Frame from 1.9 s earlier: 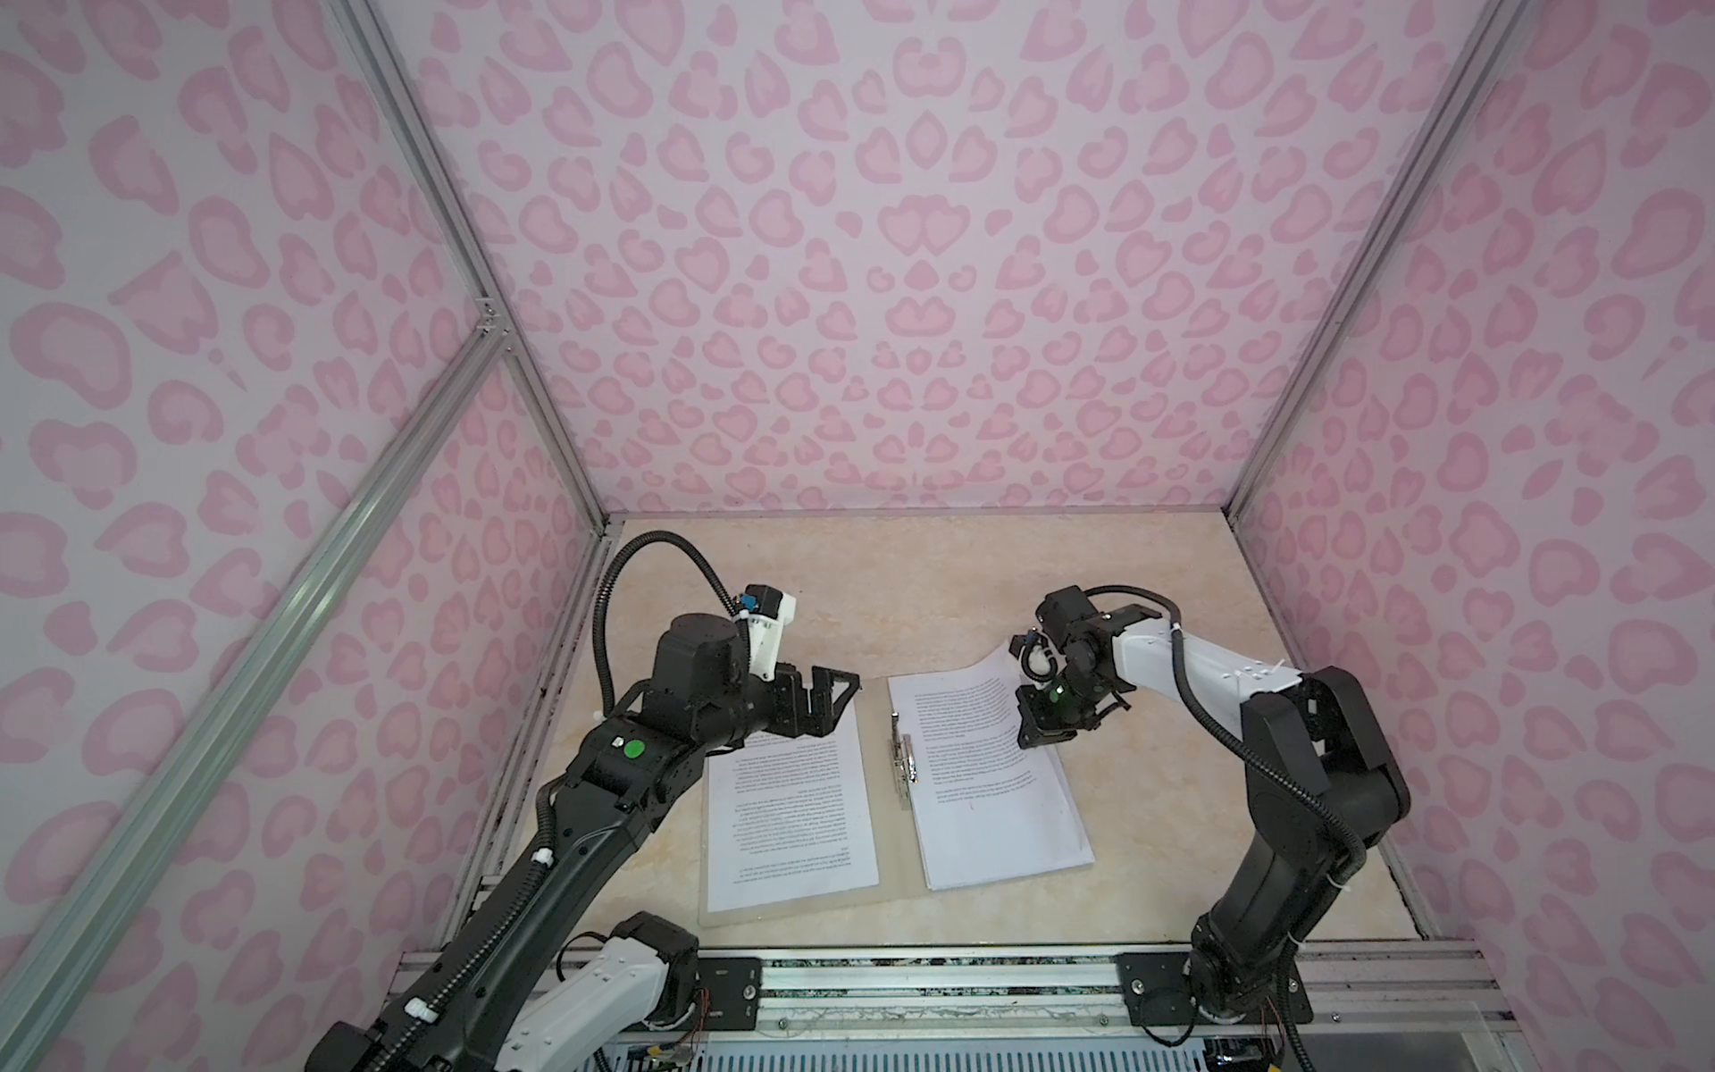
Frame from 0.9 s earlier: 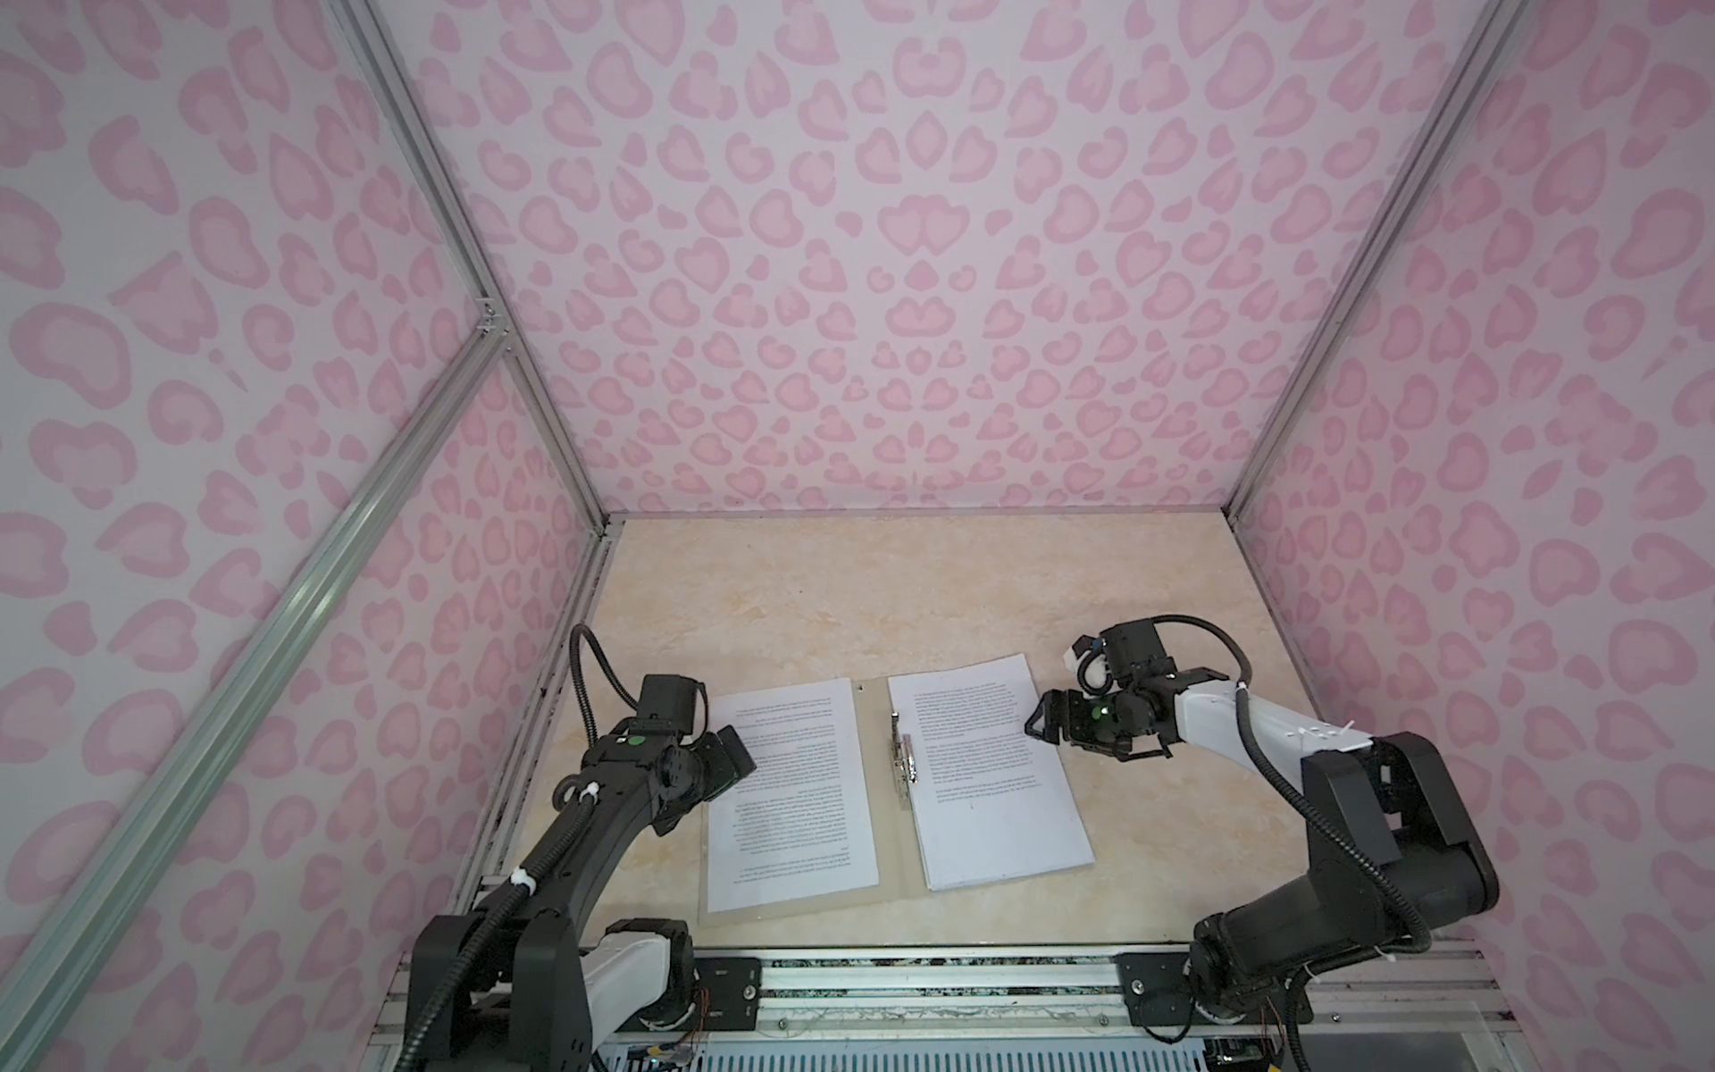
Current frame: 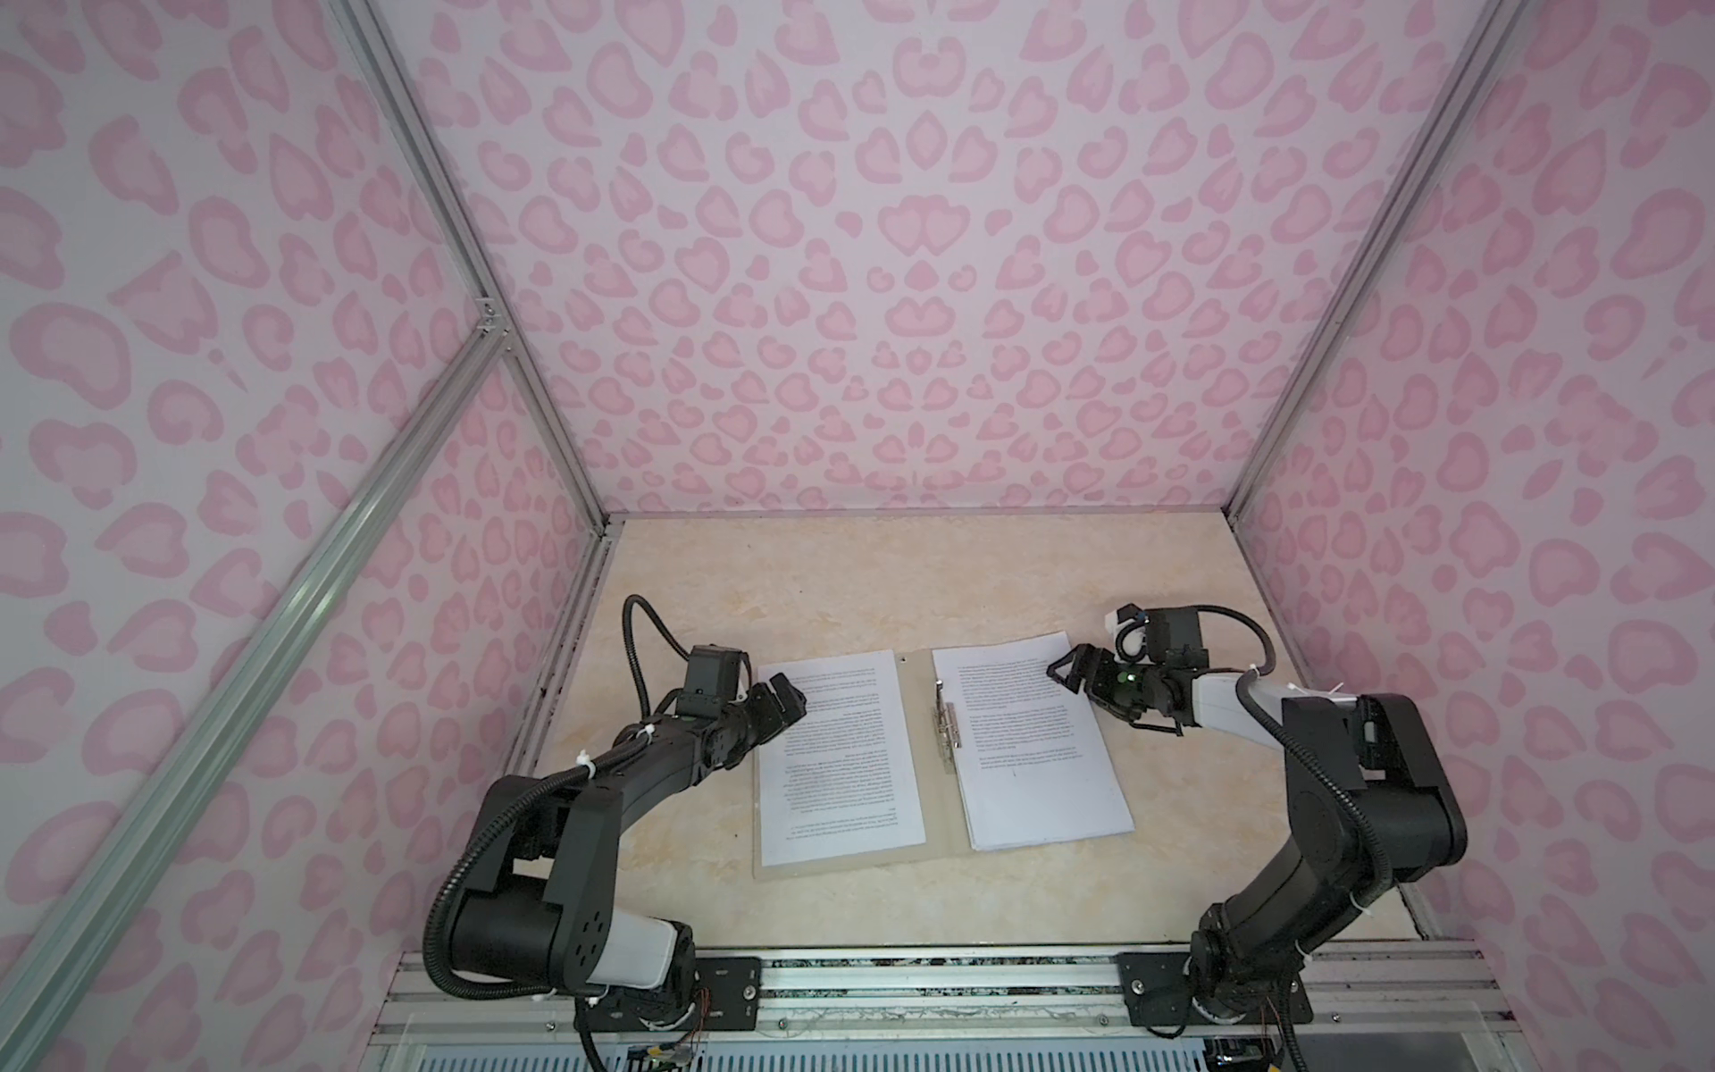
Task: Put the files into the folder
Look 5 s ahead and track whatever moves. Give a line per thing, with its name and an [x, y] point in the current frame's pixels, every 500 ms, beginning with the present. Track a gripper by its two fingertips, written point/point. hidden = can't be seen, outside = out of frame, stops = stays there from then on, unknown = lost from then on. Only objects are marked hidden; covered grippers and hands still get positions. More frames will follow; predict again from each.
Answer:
robot's left gripper: [758, 739]/[805, 704] [759, 692]/[812, 658] [843, 717]/[889, 687] [830, 734]/[877, 700] [824, 731]/[870, 697] [867, 687]/[920, 668] [897, 683]/[936, 669] stops
robot's right gripper: [1048, 670]/[1082, 691] [1052, 622]/[1097, 638] [926, 638]/[959, 638] [911, 676]/[938, 677] [940, 713]/[964, 714] [964, 695]/[982, 705] [944, 719]/[952, 727] [951, 701]/[961, 712] [943, 716]/[955, 727] [940, 724]/[949, 732] [943, 732]/[949, 739]

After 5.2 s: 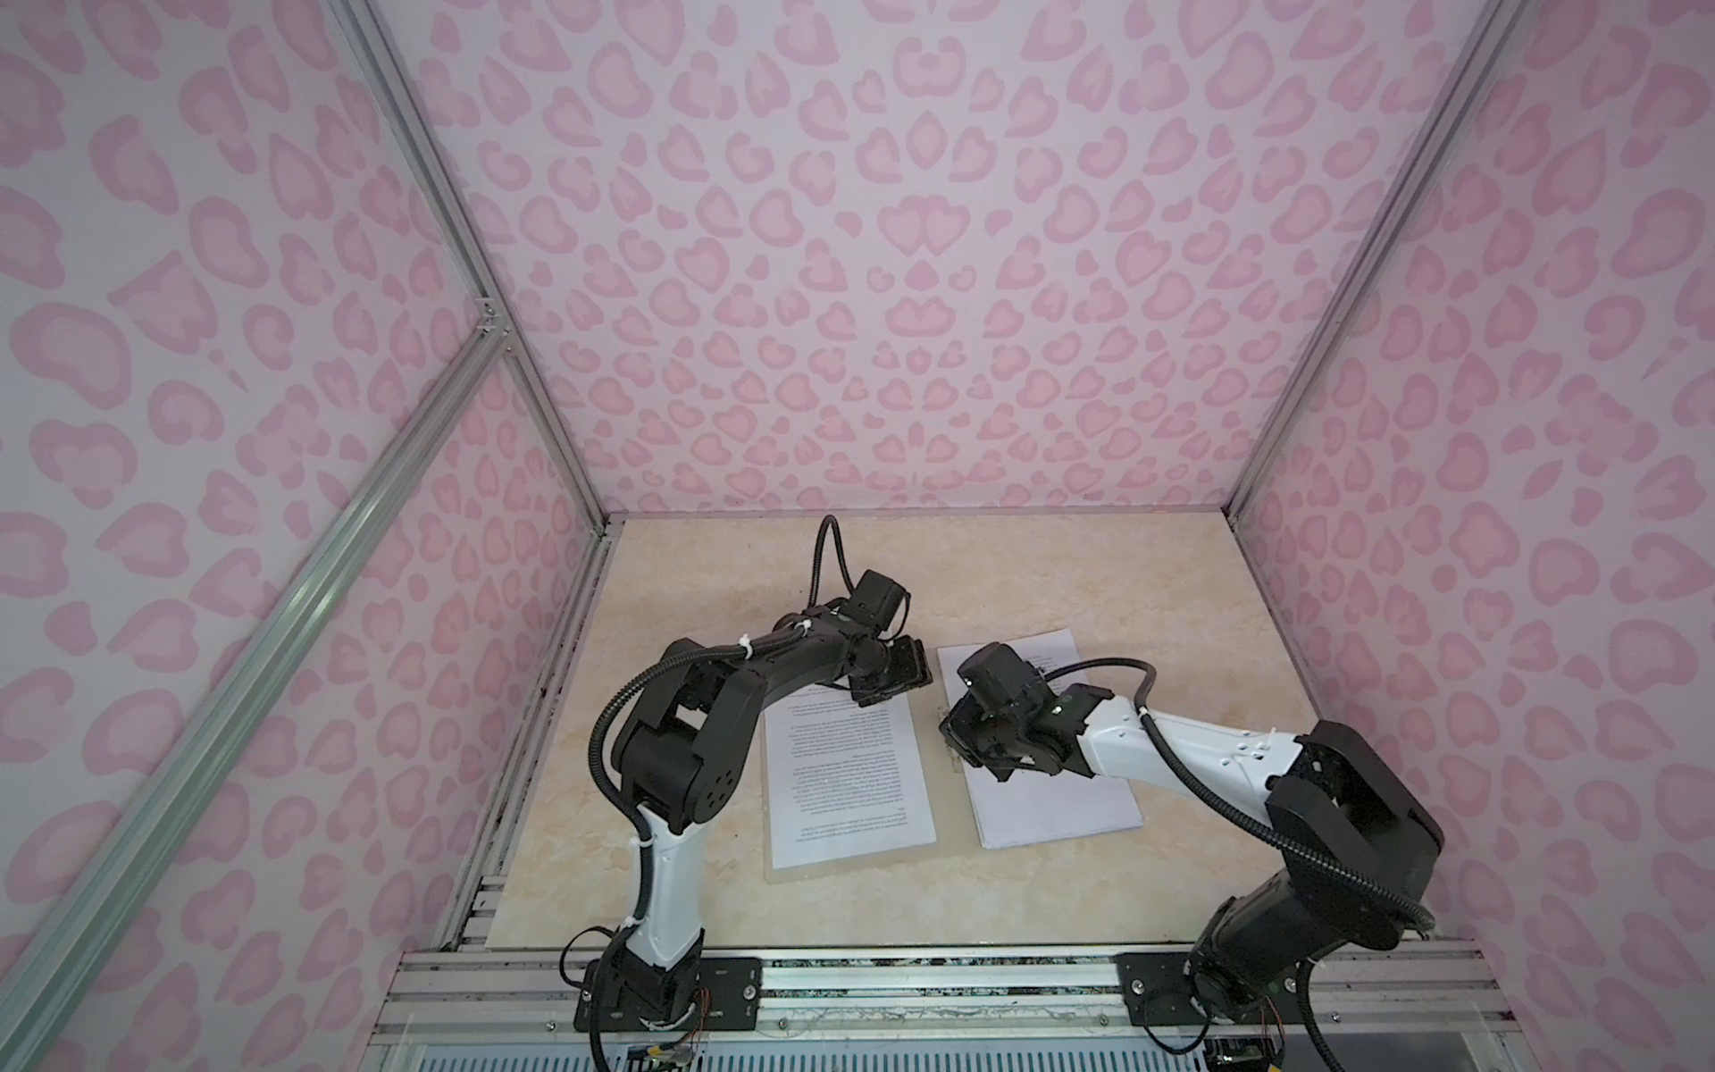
printed white sheet: [844, 756] [849, 750] [849, 748] [849, 747] [850, 743] [851, 735] [852, 726] [857, 720] [866, 729] stops
robot's left gripper: [892, 693]/[931, 679] [893, 696]/[930, 679] [894, 698]/[928, 678] [894, 697]/[927, 678] [914, 719]/[940, 713] [928, 736]/[955, 731] [943, 736]/[959, 733] [955, 739]/[964, 738] stops
robot's right gripper: [949, 738]/[951, 739] [962, 750]/[963, 751] [966, 765]/[967, 766] [964, 778]/[965, 780] [960, 775]/[962, 776] [954, 770]/[955, 771] [953, 769]/[954, 770] [961, 769]/[962, 770] [976, 766]/[981, 770] [987, 766]/[999, 775] [974, 752]/[985, 761]

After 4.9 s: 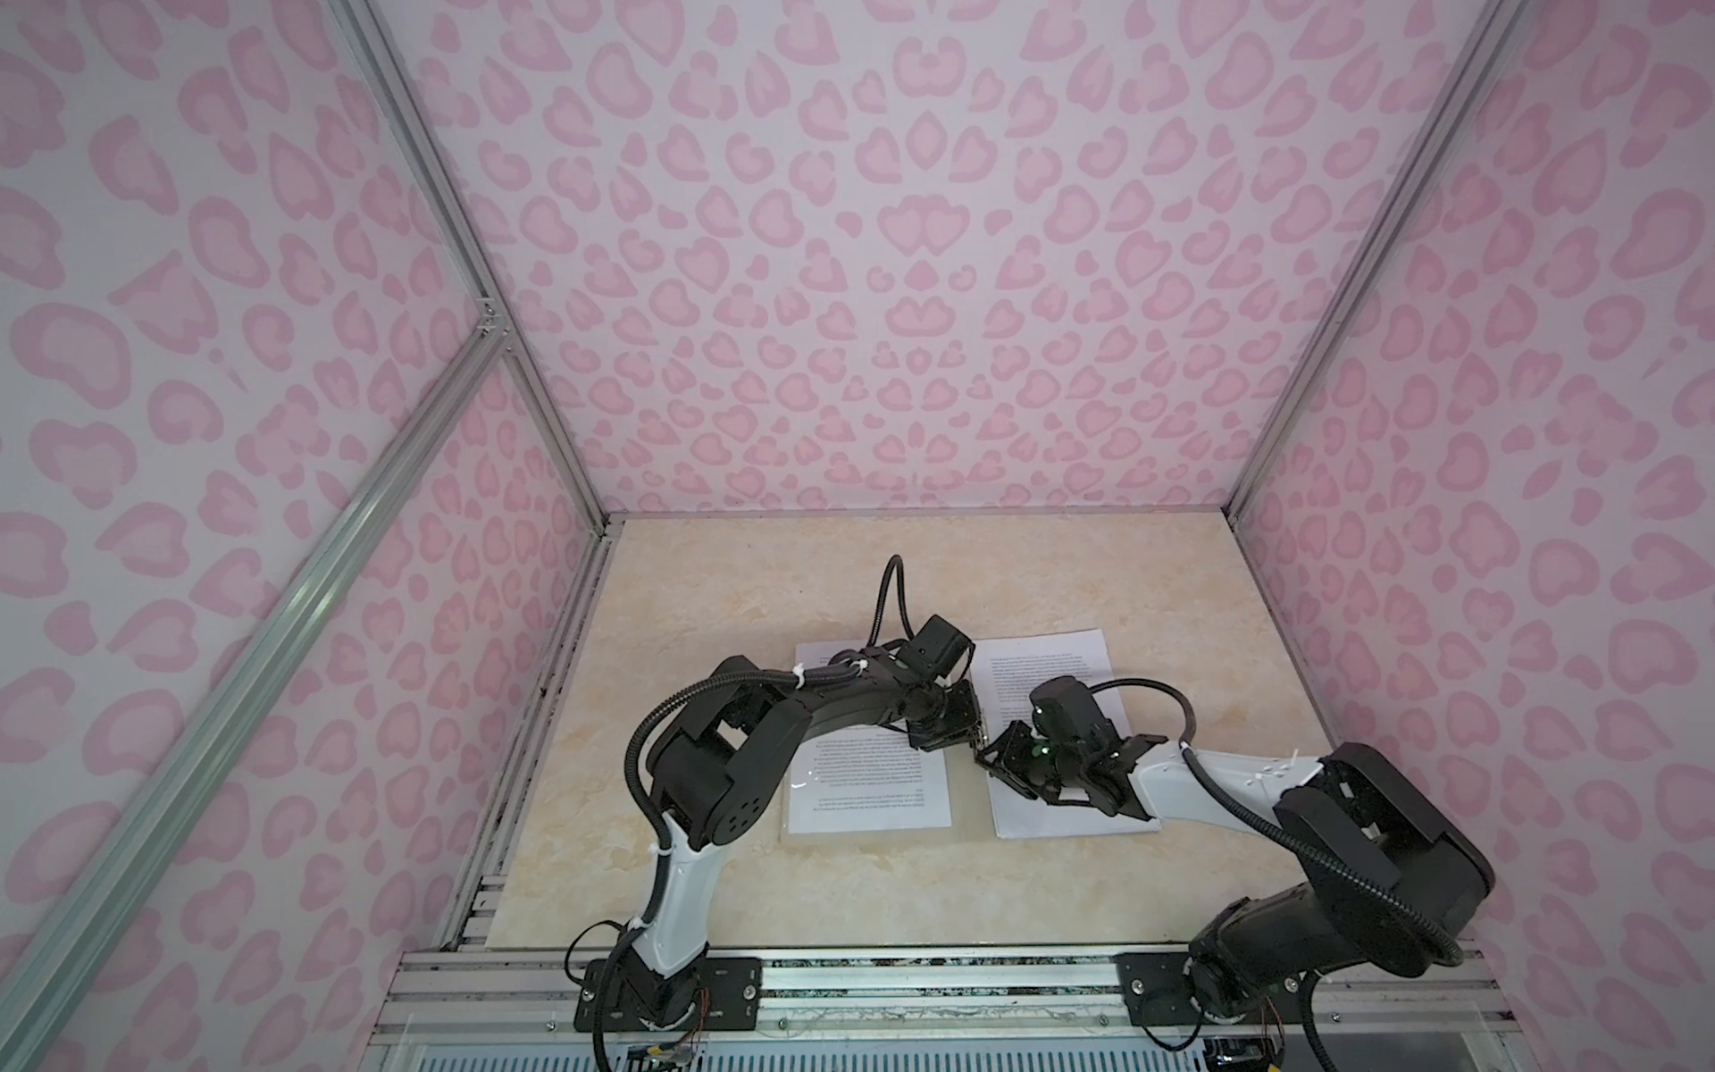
beige folder with metal clip: [967, 732] [967, 732] [965, 726] [965, 724] [971, 716] [965, 718] [965, 718] [965, 718] [973, 718] [951, 697] [965, 706]
stack of printed white papers: [1064, 732] [1064, 732] [1058, 732] [1058, 737] [1057, 752] [1061, 726] [1061, 726] [1061, 726] [1069, 729] [1024, 721] hidden
printed white sheet: [868, 732] [868, 732] [868, 724] [871, 710] [887, 682] [874, 708] [874, 708] [874, 708] [882, 708] [874, 667] hidden
robot's left gripper: [964, 743]/[971, 740] [964, 743]/[971, 741] [964, 740]/[971, 738] [964, 737]/[978, 731] [968, 732]/[983, 726] [971, 730]/[995, 720] [871, 655]/[929, 635] [775, 711]/[829, 687] [812, 685]/[857, 662] [850, 617]/[885, 592] [974, 639]/[1018, 626]
robot's right gripper: [977, 756]/[990, 766] [977, 757]/[978, 758] [978, 756]/[979, 757] [977, 755]/[978, 756] [973, 743]/[974, 744] [989, 730]/[1001, 739] [1081, 681]/[1131, 714] [1114, 697]/[1163, 734] [1099, 682]/[1140, 716] [1057, 679]/[1094, 710] [1069, 638]/[1101, 677]

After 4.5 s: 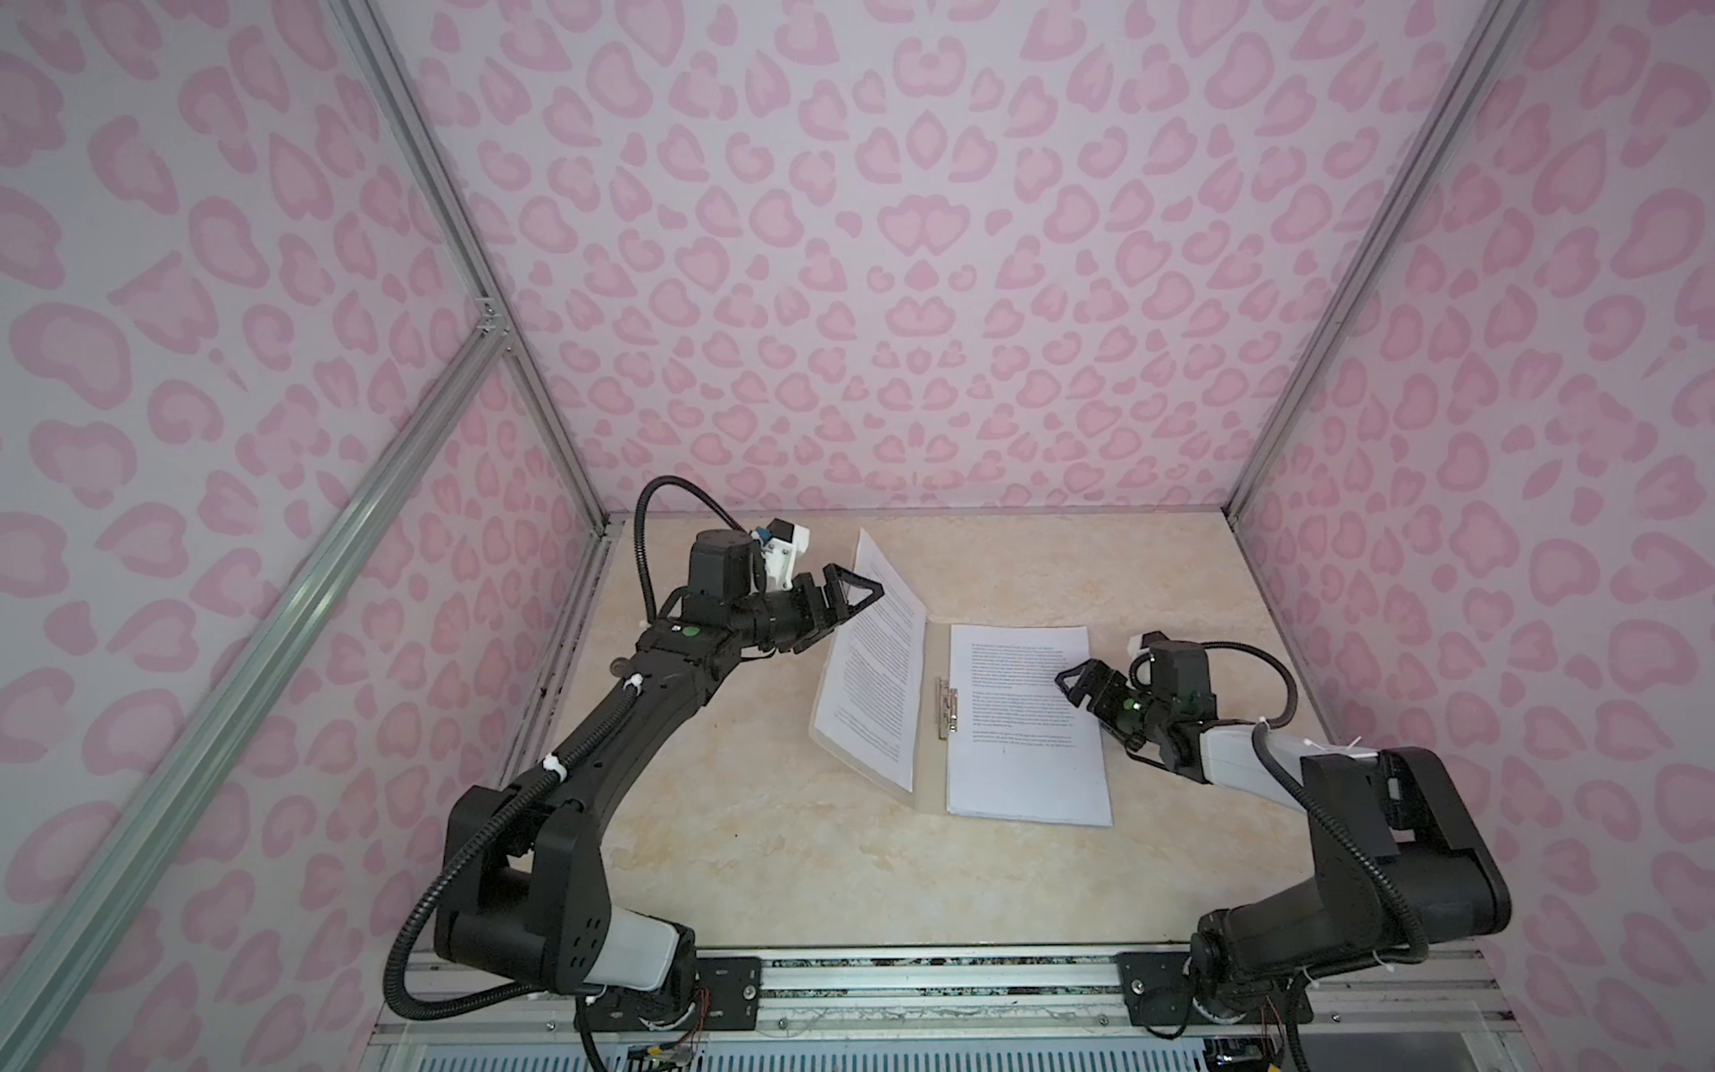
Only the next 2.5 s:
beige folder with metal clip: [951, 697] [965, 706] [978, 715] stops
robot's left gripper: [850, 617]/[885, 592] [974, 639]/[1018, 626] [722, 652]/[780, 627] [622, 703]/[688, 671] [619, 682]/[685, 658] [637, 669]/[703, 651]
robot's right gripper: [1057, 679]/[1094, 710] [1069, 638]/[1101, 677] [1094, 614]/[1140, 647] [1146, 655]/[1208, 688] [1166, 666]/[1237, 689] [1134, 648]/[1203, 658]

